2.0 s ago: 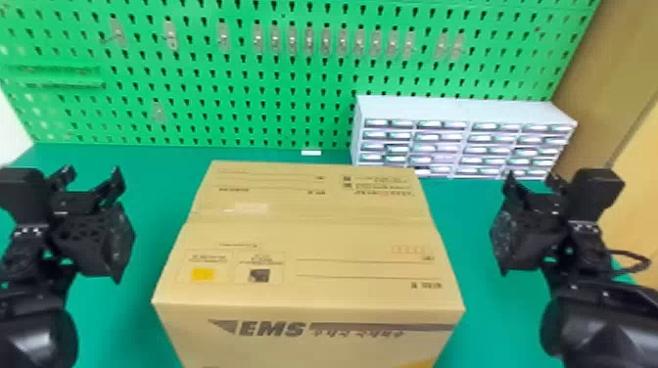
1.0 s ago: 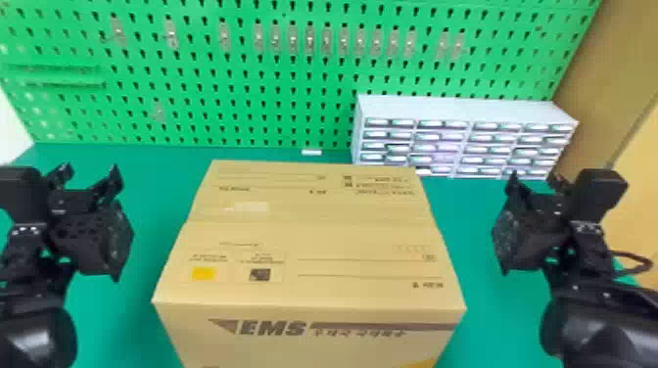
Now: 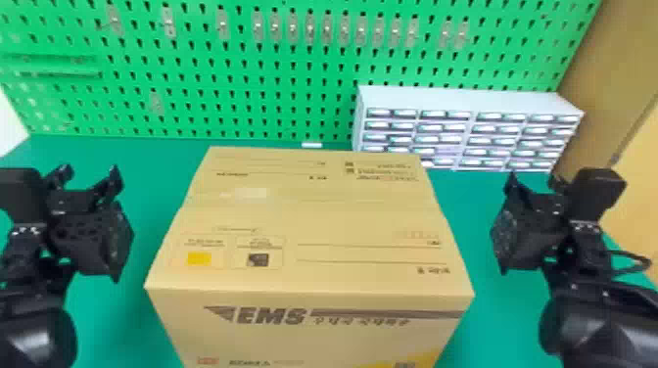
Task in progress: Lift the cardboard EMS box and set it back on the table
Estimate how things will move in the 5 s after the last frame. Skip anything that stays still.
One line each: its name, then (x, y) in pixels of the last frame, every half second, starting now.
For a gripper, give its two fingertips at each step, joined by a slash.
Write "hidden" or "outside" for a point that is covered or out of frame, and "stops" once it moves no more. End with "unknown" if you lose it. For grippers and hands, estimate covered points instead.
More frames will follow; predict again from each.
cardboard EMS box: (309, 264) (309, 258) (309, 252) (309, 246) (309, 243) (309, 243) (309, 243) (309, 243) (307, 242) (303, 242) (299, 241)
left gripper: (67, 165)/(115, 167) (67, 167)/(115, 167) (67, 165)/(115, 167) (67, 164)/(115, 165) (67, 164)/(115, 165) (64, 163)/(112, 163) (67, 165)/(115, 165) (71, 163)/(118, 163) (86, 160)/(131, 161) (107, 158)/(150, 159) (123, 156)/(165, 158)
right gripper: (512, 173)/(554, 175) (509, 172)/(551, 174) (508, 172)/(550, 174) (507, 171)/(549, 173) (507, 169)/(548, 171) (505, 167)/(546, 170) (504, 165)/(545, 170) (499, 165)/(536, 170) (486, 163)/(522, 168) (469, 160)/(504, 164) (455, 157)/(489, 161)

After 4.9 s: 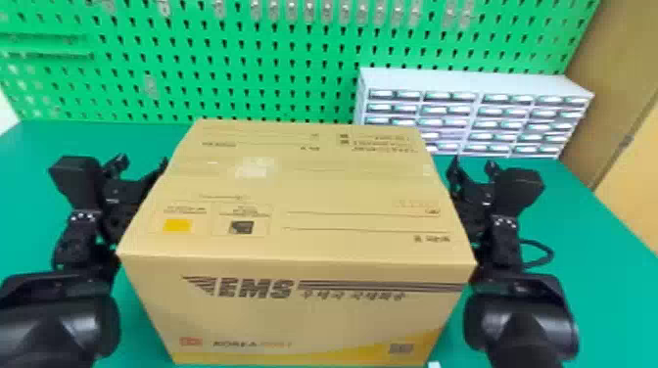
cardboard EMS box: (299, 242) (297, 241) (295, 241) (292, 231) (288, 213) (283, 206) (279, 204) (279, 204) (279, 208) (279, 216) (285, 227)
left gripper: (123, 156)/(166, 158) (123, 156)/(165, 157) (122, 155)/(165, 156) (117, 144)/(162, 145) (105, 122)/(152, 124) (97, 114)/(144, 116) (92, 111)/(139, 113) (91, 111)/(138, 113) (90, 113)/(138, 116) (90, 117)/(139, 120) (103, 134)/(149, 136)
right gripper: (455, 157)/(490, 161) (451, 156)/(486, 160) (446, 154)/(481, 159) (443, 139)/(479, 142) (442, 114)/(479, 117) (439, 105)/(476, 107) (437, 103)/(474, 104) (436, 103)/(474, 103) (435, 107)/(473, 107) (433, 116)/(470, 116) (433, 133)/(469, 133)

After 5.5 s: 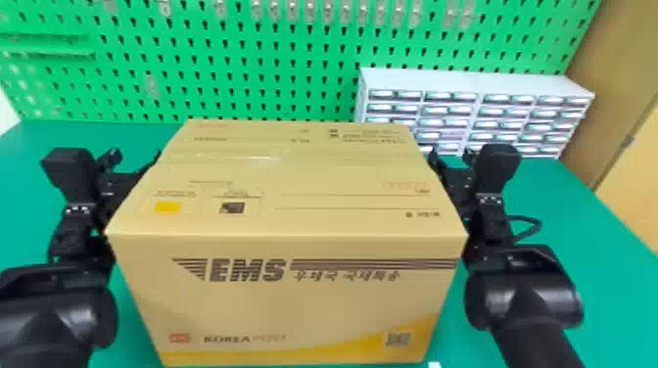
left gripper: (115, 150)/(159, 151) (116, 158)/(159, 160) (104, 165)/(148, 166) (74, 170)/(120, 168) (47, 172)/(96, 170) stops
right gripper: (433, 149)/(468, 150) (430, 158)/(465, 159) (439, 164)/(475, 166) (466, 167)/(502, 169) (496, 174)/(535, 178) (495, 171)/(536, 175) stops

